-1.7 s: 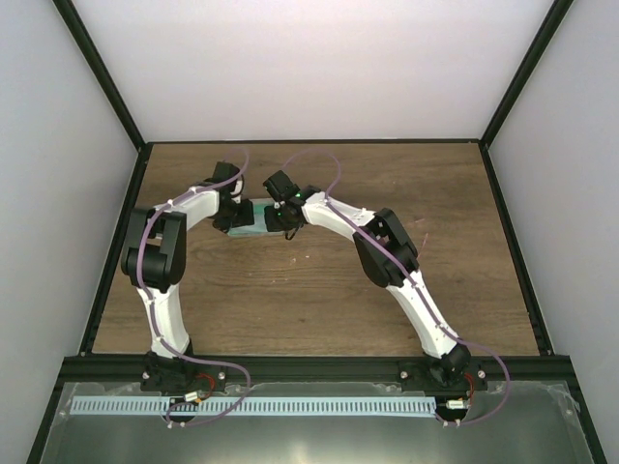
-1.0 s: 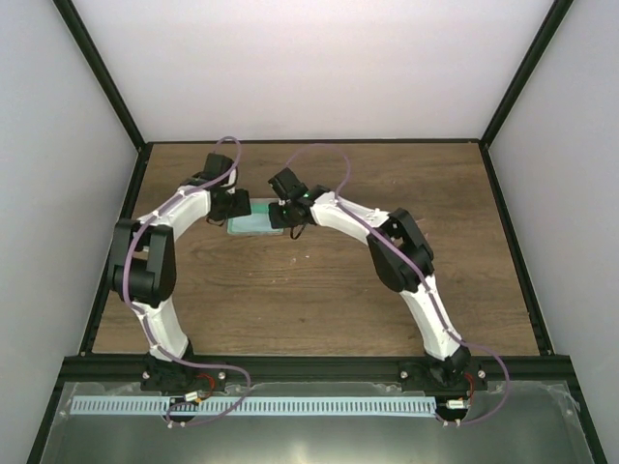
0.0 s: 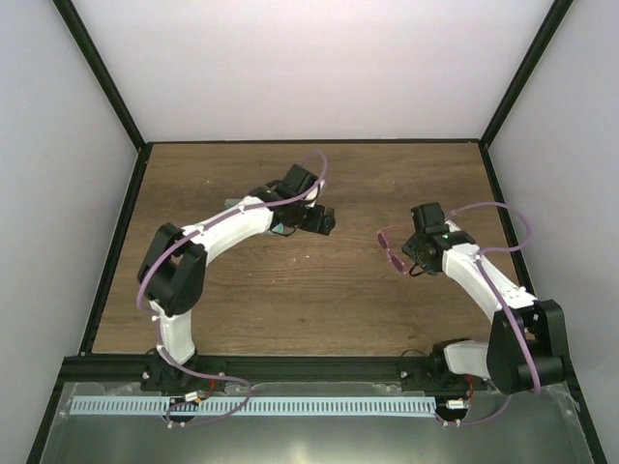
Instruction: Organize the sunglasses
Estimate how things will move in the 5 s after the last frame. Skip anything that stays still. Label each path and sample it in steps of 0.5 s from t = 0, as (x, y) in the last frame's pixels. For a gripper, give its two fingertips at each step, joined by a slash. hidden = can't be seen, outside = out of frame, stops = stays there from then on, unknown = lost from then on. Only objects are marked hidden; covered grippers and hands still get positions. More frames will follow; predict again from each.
pink sunglasses: (396, 250) (395, 248) (394, 245) (394, 243) (387, 246) (379, 253) (373, 259) (371, 259) (370, 257) (368, 254) (364, 251)
left gripper: (331, 231)/(334, 221) (345, 239)/(349, 228) (360, 246)/(364, 235) (374, 254)/(379, 242) (373, 257)/(378, 246) (368, 260)/(373, 249) (361, 264)/(366, 252) (356, 266)/(362, 254) stops
right gripper: (407, 259)/(403, 247) (406, 259)/(402, 248) (405, 259)/(400, 249) (403, 259)/(399, 249) (386, 263)/(384, 252) (373, 268)/(373, 257) (367, 269)/(367, 257) (370, 262)/(369, 251) (375, 254)/(373, 243) (380, 246)/(376, 236) (377, 248)/(373, 237)

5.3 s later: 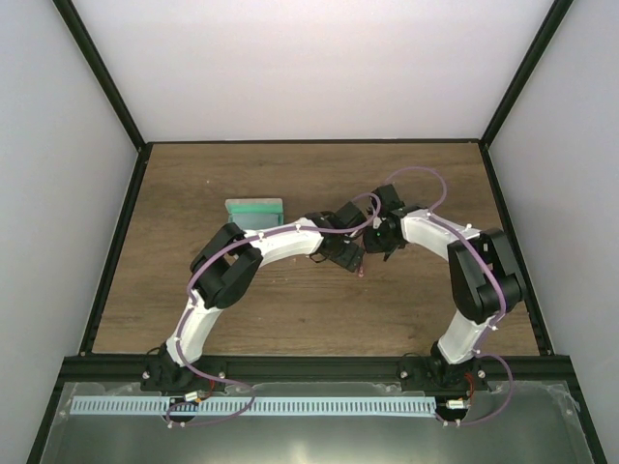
pink sunglasses: (366, 253) (366, 253) (364, 254) (363, 255) (361, 254) (354, 247) (352, 244) (352, 248) (350, 248) (352, 248) (365, 243)
left gripper: (357, 268)/(363, 256) (357, 269)/(363, 256) (356, 269)/(363, 256) (356, 269)/(363, 256) (355, 268)/(361, 256) (348, 267)/(355, 254) (347, 266)/(354, 253) (339, 268)/(345, 253) (320, 262)/(325, 245) (304, 260)/(308, 242) (301, 262)/(304, 244)
right gripper: (368, 251)/(365, 241) (376, 245)/(372, 235) (374, 246)/(370, 237) (372, 246)/(367, 237) (371, 243)/(365, 235) (368, 243)/(362, 234) (362, 250)/(357, 239) (356, 251)/(352, 237) (344, 248)/(340, 233) (347, 256)/(342, 241) (358, 253)/(360, 241)

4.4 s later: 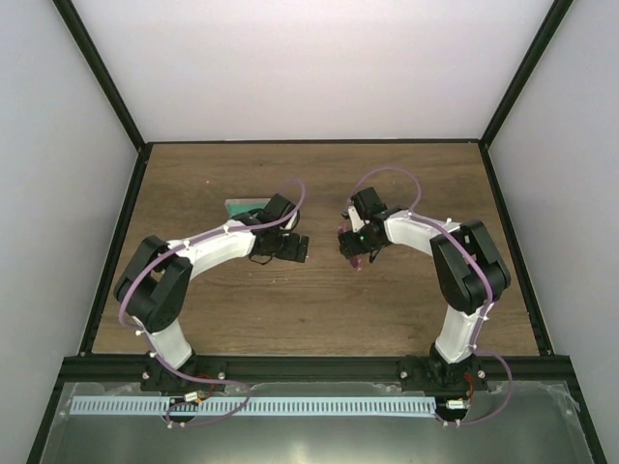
pink sunglasses: (350, 248) (363, 244) (376, 239) (381, 244) (385, 249) (389, 249) (392, 246) (393, 245) (392, 242) (389, 239) (387, 235)
left gripper: (305, 260)/(309, 242) (301, 262)/(305, 244) (297, 264)/(301, 245) (295, 265)/(299, 246) (293, 266)/(297, 247) stops
right gripper: (345, 256)/(340, 241) (356, 253)/(358, 241) (368, 251)/(375, 242) (369, 255)/(378, 245) (369, 259)/(378, 248) (374, 259)/(377, 244) (381, 257)/(381, 240) (390, 255)/(390, 237) (390, 254)/(392, 238) (386, 258)/(392, 244) (384, 259)/(392, 246)

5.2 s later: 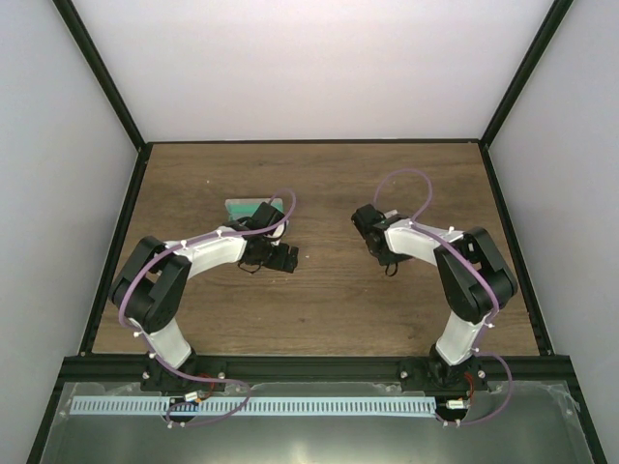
pink sunglasses: (387, 233) (353, 231) (331, 253) (328, 251) (325, 249) (324, 248) (328, 246) (335, 246) stops
left gripper: (294, 271)/(298, 251) (290, 268)/(294, 248) (282, 262)/(284, 243) (281, 263)/(283, 244) stops
right gripper: (384, 257)/(392, 245) (352, 254)/(352, 238) (341, 268)/(345, 252) (330, 265)/(338, 253) (319, 260)/(331, 253) (314, 257)/(330, 254) (318, 255)/(336, 254) (325, 255)/(343, 255) (327, 253)/(342, 254) stops

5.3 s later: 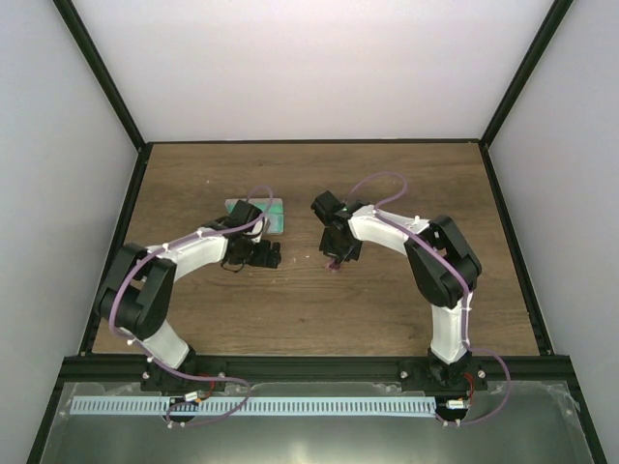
green-lined glasses case: (254, 218) (254, 218) (254, 218) (256, 217) (262, 221) (280, 235) (303, 247) (309, 253) stops
pink sunglasses: (338, 248) (339, 239) (344, 228) (347, 226) (349, 222) (350, 221) (349, 224) (310, 234) (300, 254) (305, 259) (307, 259)
left gripper: (279, 266)/(280, 246) (252, 236)/(252, 218) (239, 234)/(239, 217) (240, 229)/(239, 215) (243, 230)/(242, 219) (256, 239)/(257, 229) (281, 247)/(284, 239) (280, 247)/(287, 235) (247, 241)/(249, 230) stops
right gripper: (332, 255)/(341, 256) (334, 247)/(343, 247) (338, 235)/(348, 235) (341, 232)/(351, 232) (343, 229)/(352, 229) (346, 229)/(352, 227) (349, 236)/(351, 229) (317, 247)/(315, 238) (306, 261)/(302, 254) (306, 264)/(301, 257) (308, 267)/(300, 256)

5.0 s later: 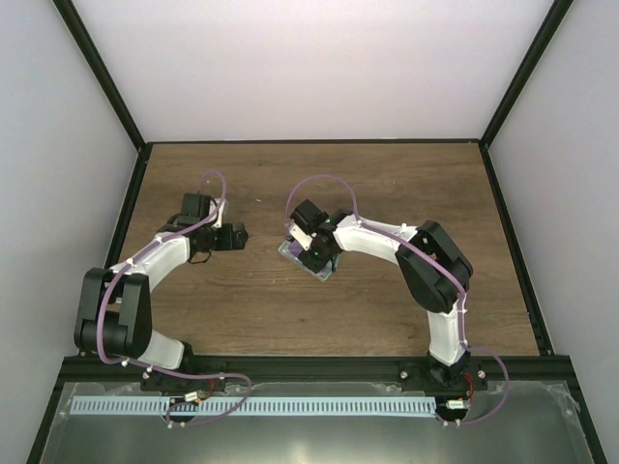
green-lined glasses case: (309, 253) (309, 253) (307, 255) (306, 257) (305, 258) (303, 260) (295, 262) (282, 264) (275, 265) stops
pink sunglasses: (307, 259) (307, 259) (305, 260) (303, 261) (302, 262) (299, 264) (291, 266) (278, 268) (271, 269) (271, 269) hidden
left gripper: (246, 243)/(247, 231) (247, 244)/(248, 231) (260, 252)/(262, 241) (274, 261)/(276, 251) (287, 270)/(290, 261) (293, 274)/(296, 266) (270, 269)/(272, 259) (261, 267)/(262, 256) (253, 268)/(253, 257) (257, 275)/(257, 266) (257, 276)/(257, 267)
right gripper: (309, 267)/(300, 256) (311, 266)/(300, 253) (313, 263)/(303, 250) (314, 260)/(307, 247) (316, 257)/(311, 243) (310, 259)/(306, 246) (302, 263)/(298, 249) (295, 262)/(291, 248) (288, 261)/(284, 247) (285, 261)/(281, 247) (275, 264)/(272, 252)

